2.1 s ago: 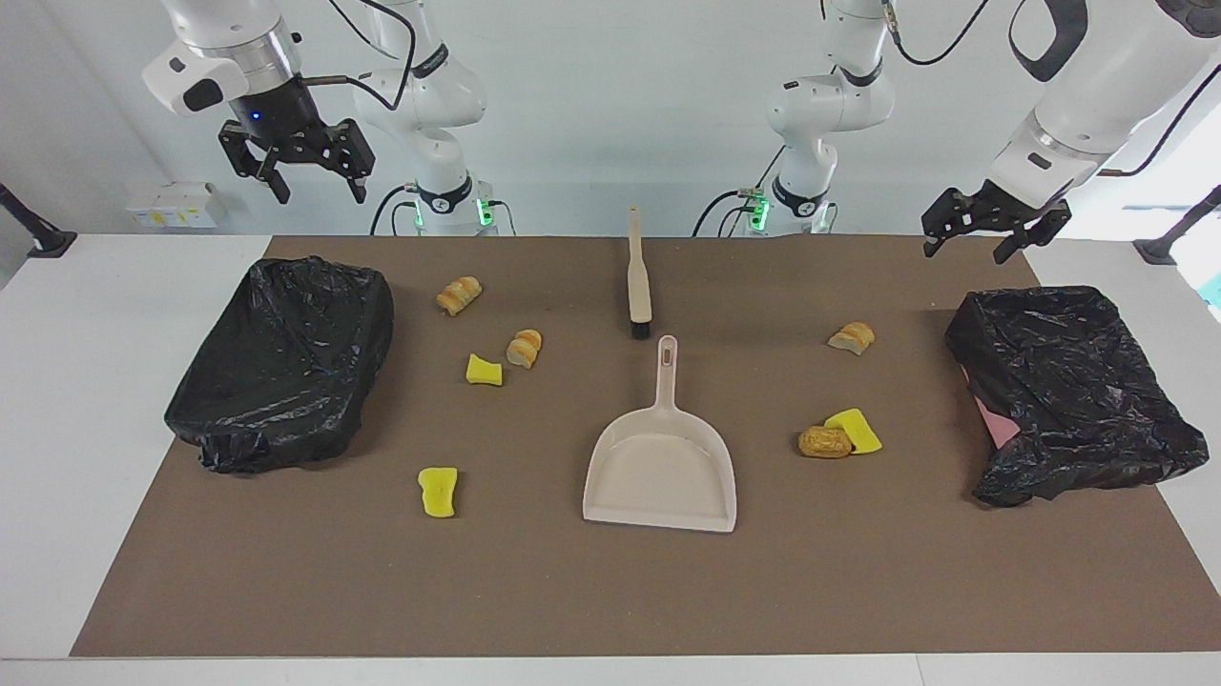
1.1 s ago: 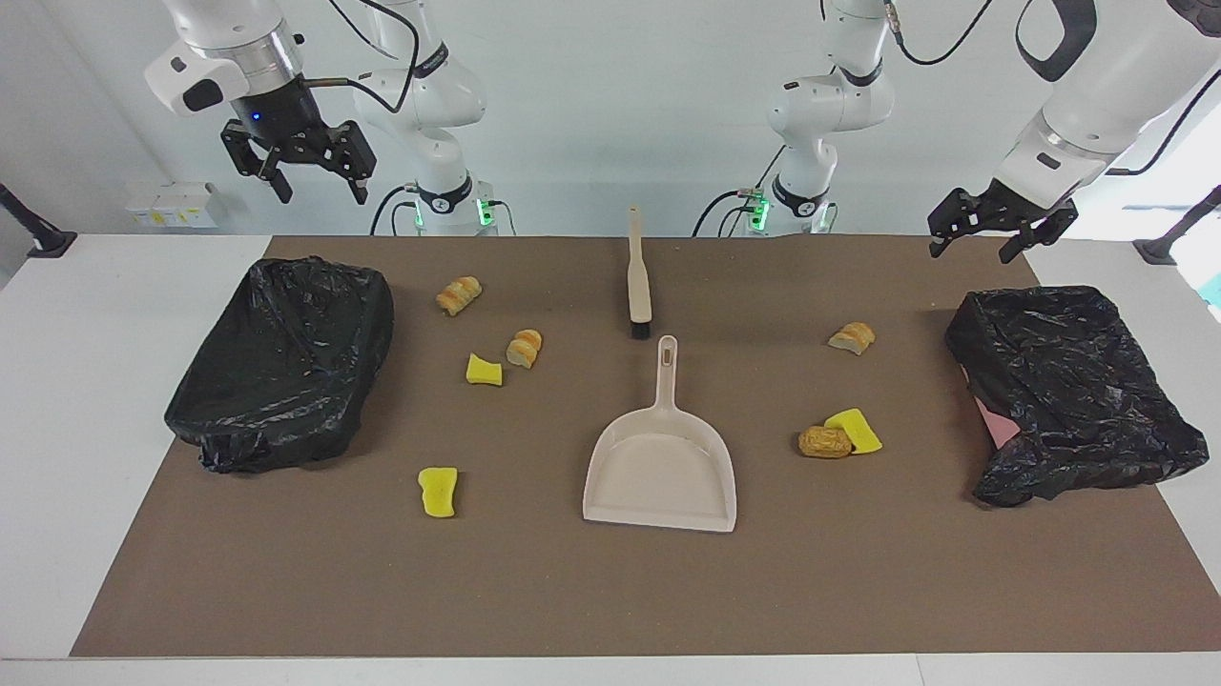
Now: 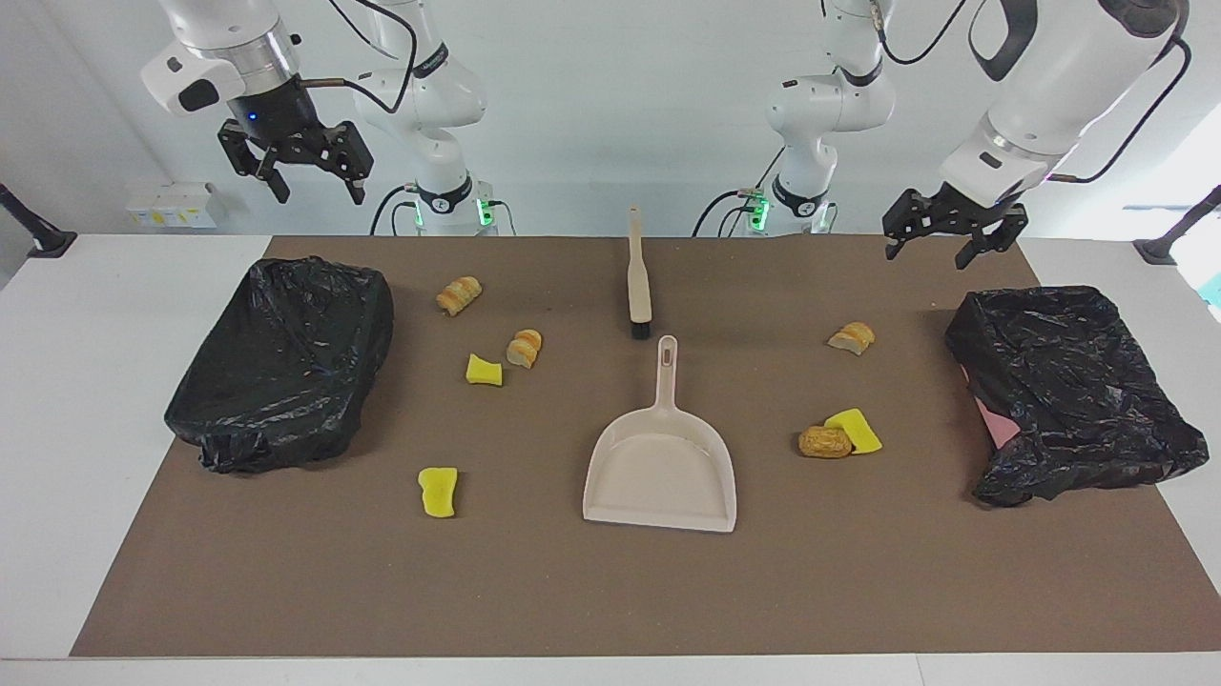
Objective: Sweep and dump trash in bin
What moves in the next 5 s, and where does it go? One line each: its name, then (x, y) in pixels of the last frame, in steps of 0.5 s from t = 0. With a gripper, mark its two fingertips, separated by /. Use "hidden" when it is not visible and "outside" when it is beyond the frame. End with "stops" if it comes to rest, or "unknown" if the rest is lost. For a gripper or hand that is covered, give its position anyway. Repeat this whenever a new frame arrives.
robot's left gripper: (841, 261)/(904, 268) (746, 260)/(804, 267) (669, 259)/(722, 265) (627, 253)/(675, 259) (608, 242)/(652, 248) (609, 242)/(652, 247) (614, 245)/(651, 249) (618, 247)/(647, 250) (620, 248)/(645, 251) (626, 249)/(639, 250) (646, 256)/(658, 256)
robot's right gripper: (283, 197)/(353, 199) (283, 200)/(352, 203) (314, 244)/(380, 248) (383, 288)/(447, 293) (508, 334)/(566, 343) (602, 375)/(656, 389) (645, 394)/(697, 406) (651, 393)/(695, 402) (660, 398)/(677, 401) (648, 400)/(667, 401) (620, 412)/(637, 407)

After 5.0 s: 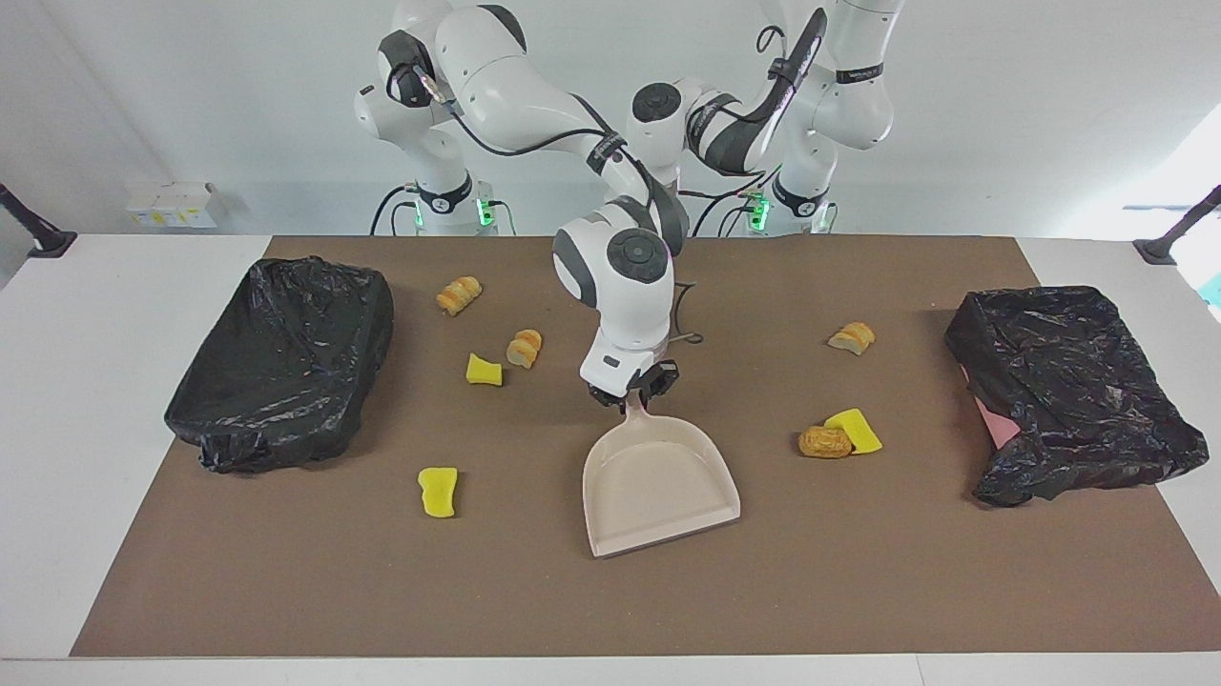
beige dustpan: (656, 475) (654, 475) (637, 458) (625, 444) (622, 435) (618, 430) (607, 424) (599, 421) stops
beige hand brush: hidden (674, 301) (770, 328) (843, 330) (862, 296) (856, 294) (838, 322) (801, 360) (796, 373) (880, 389) (903, 408)
striped croissant piece: (851, 337) (851, 337) (851, 337) (851, 337) (851, 337) (849, 339) (832, 356) (781, 403) (756, 417) stops
robot's left gripper: (644, 256)/(657, 255) (692, 277)/(706, 275) (774, 310)/(787, 307) (813, 296)/(826, 291) (823, 266)/(834, 258) (812, 279)/(822, 272) (792, 313)/(803, 309) (757, 331)/(769, 329) (777, 332)/(790, 331) (864, 353)/(877, 352) (866, 371)/(880, 370)
robot's right gripper: (621, 412)/(638, 407) (588, 425)/(601, 413) (561, 439)/(568, 423) (556, 443)/(559, 426) (553, 443)/(553, 427) (545, 439)/(545, 422) (528, 433)/(528, 417) stops

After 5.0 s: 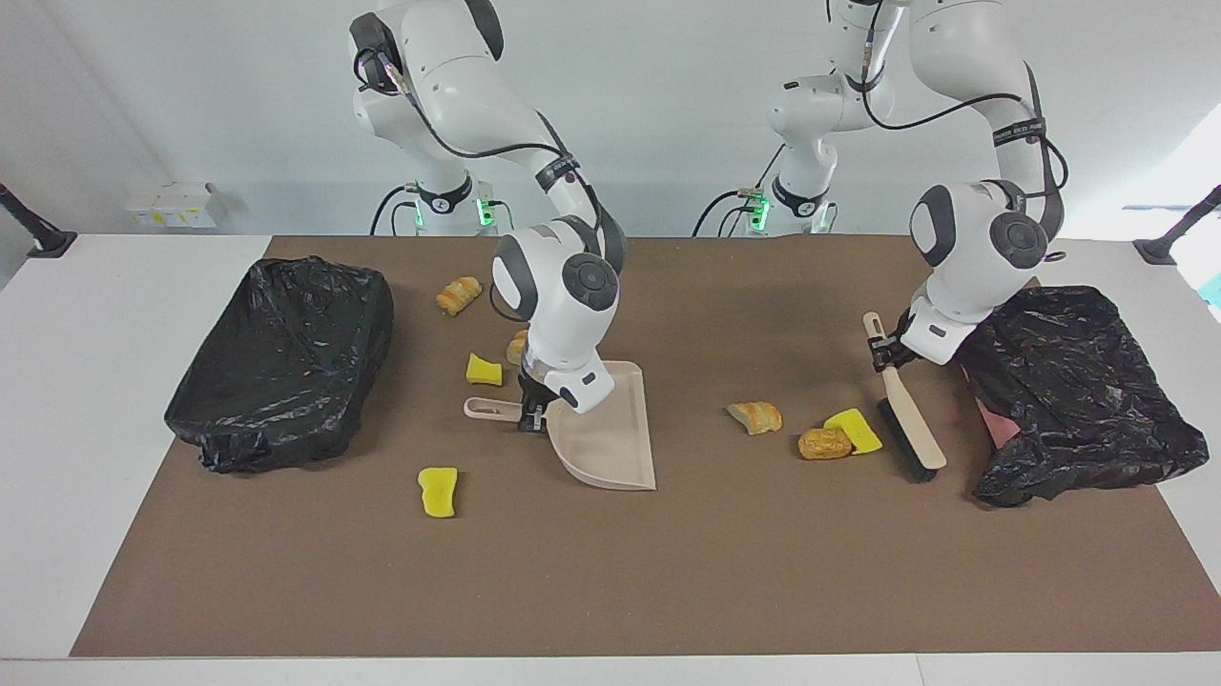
beige hand brush: (906, 408) (823, 405) (736, 392) (675, 387) (659, 395) (686, 393) (689, 376) (647, 367) (663, 385) (696, 416) (702, 442)
striped croissant piece: (756, 417) (736, 409) (688, 389) (654, 381) (645, 384) (646, 388) (637, 391) (614, 397) stops
golden bread roll: (824, 444) (767, 441) (693, 448) (658, 455) stops
yellow sponge piece: (855, 431) (791, 424) (706, 414) (641, 406) (611, 406) (609, 408) (604, 412) (595, 421) (590, 425) stops
robot's left gripper: (868, 371)/(881, 370) (802, 368)/(815, 367) (716, 357)/(729, 356) (629, 348)/(641, 347) (638, 370)/(651, 369) (673, 361)/(685, 358) (673, 340)/(685, 338) (620, 335)/(633, 334) (624, 354)/(636, 352) (671, 378)/(684, 376) (666, 406)/(679, 404)

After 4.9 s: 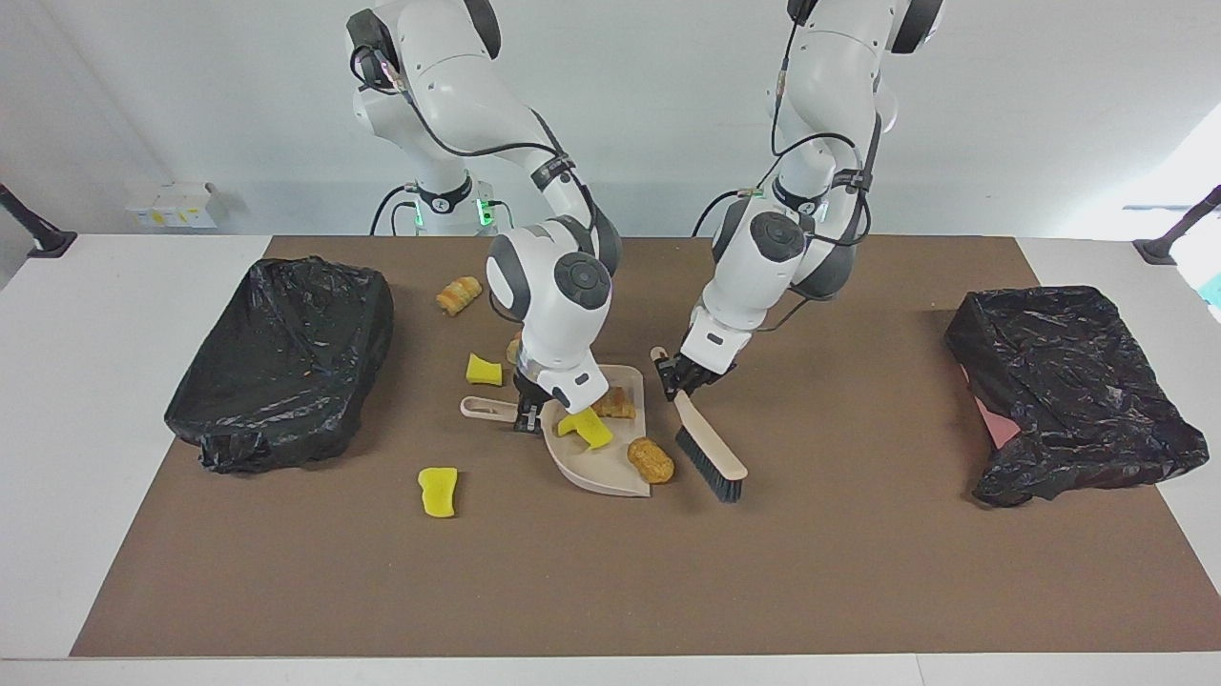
beige dustpan: (589, 427) (589, 427) (589, 427) (585, 430) (584, 433) (587, 438) (565, 440) (391, 357) (305, 301) (255, 290) (254, 301)
beige hand brush: (704, 436) (691, 466) (663, 461) (670, 455) (694, 453) (730, 409) (723, 366) (700, 316) stops
striped croissant piece: (610, 402) (610, 402) (610, 402) (607, 405) (607, 406) (608, 412) (590, 414) (426, 333) (338, 279) (291, 272) (299, 286)
golden bread roll: (649, 459) (658, 459) (640, 452) (630, 441) (626, 440) (629, 444) (609, 448) (427, 365) (333, 308) (287, 304) (304, 326)
yellow sponge piece: (586, 427) (586, 427) (586, 427) (581, 428) (578, 431) (581, 435) (555, 438) (379, 353) (291, 294) (241, 283) (250, 295)
robot's left gripper: (671, 396)/(683, 394) (669, 427)/(682, 427) (648, 422)/(663, 424) (642, 410)/(656, 411) (675, 411)/(688, 410) (706, 356)/(720, 354) (693, 306)/(706, 304) (683, 281)/(695, 280) (676, 296)/(720, 289) (717, 352)/(762, 342) (755, 377)/(804, 370)
robot's right gripper: (520, 429)/(522, 413) (520, 430)/(522, 414) (520, 430)/(522, 414) (518, 431)/(520, 415) (514, 434)/(516, 418) (519, 442)/(522, 425) (446, 421)/(453, 404) (299, 341)/(311, 326) (210, 275)/(223, 262) (161, 257)/(174, 244) (170, 262)/(181, 249)

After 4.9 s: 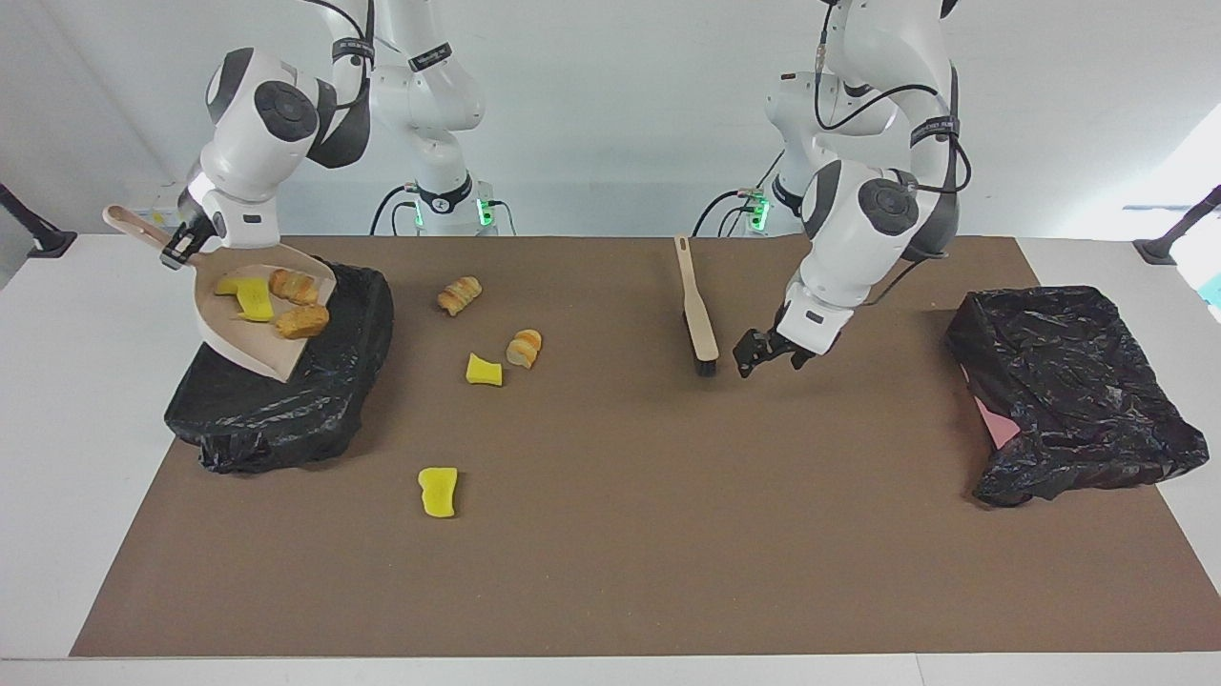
beige dustpan: (258, 305) (238, 287) (237, 279) (246, 290) (234, 273) (238, 254) (300, 301) (378, 362) (484, 438) (592, 475) (677, 470)
striped croissant piece: (294, 286) (320, 287) (332, 288) (332, 288) (332, 288) (332, 288) hidden (332, 288) stops
golden bread roll: (301, 322) (313, 343) (319, 353) (319, 353) (319, 353) (319, 353) hidden hidden (319, 353) stops
yellow sponge piece: (248, 295) (258, 293) (273, 295) (287, 313) (295, 320) (298, 322) hidden hidden (298, 322) stops
robot's left gripper: (745, 375)/(793, 367) (803, 373)/(856, 372) (840, 361)/(897, 363) (872, 343)/(931, 343) (917, 314)/(975, 311) (932, 283)/(994, 279) (936, 271)/(1000, 268) (944, 257)/(1009, 256) (948, 255)/(1014, 254) stops
robot's right gripper: (168, 264)/(179, 250) (153, 242)/(163, 228) (160, 225)/(169, 210) (186, 238)/(195, 225) (172, 207)/(181, 194) (160, 184)/(176, 174) (221, 231)/(240, 222) (321, 297)/(342, 290) (452, 373)/(472, 370) (584, 408)/(603, 407) (662, 402)/(681, 400)

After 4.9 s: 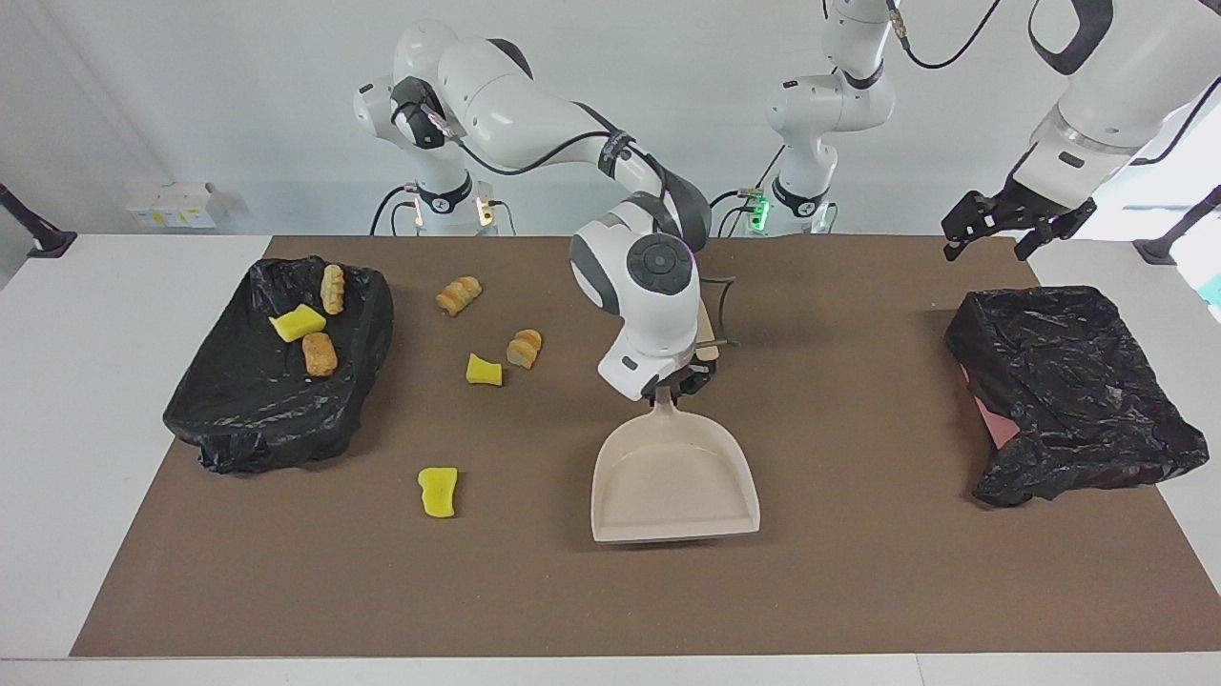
beige dustpan: (674, 469) (695, 477) (713, 477) (720, 481) stops
beige hand brush: (696, 316) (696, 316) hidden hidden hidden hidden (696, 316) (696, 316) (692, 310) (644, 285) (581, 268)
robot's left gripper: (953, 255)/(1019, 254) (953, 255)/(1019, 254) (953, 255)/(1019, 254) (954, 255)/(1019, 253) (954, 255)/(1019, 253) (954, 255)/(1019, 253) (952, 255)/(1018, 253) (953, 255)/(1019, 253) (953, 255)/(1019, 253) (953, 255)/(1019, 253) (914, 279)/(981, 280)
robot's right gripper: (653, 403)/(672, 402) (678, 410)/(697, 409) (691, 409)/(710, 407) (696, 414)/(715, 412) (689, 399)/(726, 394) (682, 328)/(720, 323) (670, 282)/(703, 276) (670, 274)/(700, 268) (679, 268)/(704, 263) (663, 244)/(676, 244) (574, 213)/(585, 217)

